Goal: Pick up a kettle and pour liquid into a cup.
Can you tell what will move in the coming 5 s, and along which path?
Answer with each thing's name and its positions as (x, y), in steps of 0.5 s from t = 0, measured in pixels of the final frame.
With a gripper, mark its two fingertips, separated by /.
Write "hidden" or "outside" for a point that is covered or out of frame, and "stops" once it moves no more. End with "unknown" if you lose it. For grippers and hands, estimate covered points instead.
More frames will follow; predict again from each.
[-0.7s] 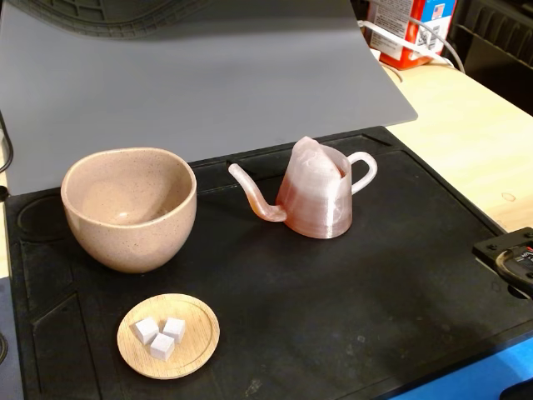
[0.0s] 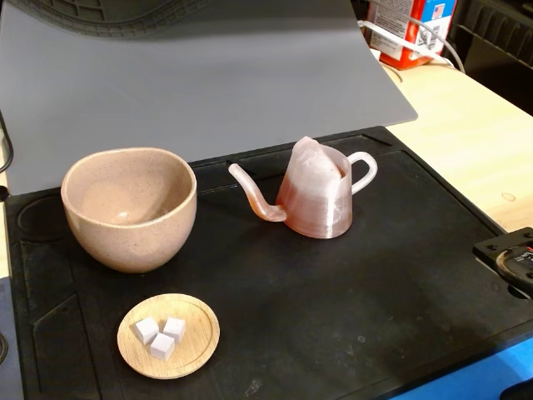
translucent pink kettle: (311, 190) (311, 190) (311, 190) (311, 190) (311, 190) (311, 190) (311, 190) (311, 178) (310, 167) (309, 155) (291, 142)
gripper: outside outside outside (461, 257)/(461, 257) (398, 181)/(384, 184) (381, 160)/(351, 176) (357, 160)/(328, 177) (361, 152)/(333, 169) (364, 151)/(362, 152) (363, 108)/(362, 109) (329, 89)/(327, 90)

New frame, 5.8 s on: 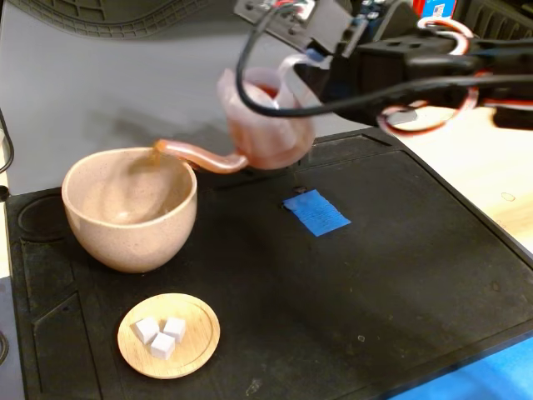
translucent pink kettle: (262, 121) (264, 113) (262, 113) (300, 113) (309, 171) (311, 182) stops
gripper: (295, 44)/(294, 46) (289, 33)/(288, 35) (289, 34)/(288, 36) (352, 72)/(350, 73) (360, 144)/(359, 145) (357, 143)/(356, 144) (354, 140)/(341, 152) (351, 155)/(338, 168) (436, 125)/(436, 126) (486, 255)/(486, 255) outside

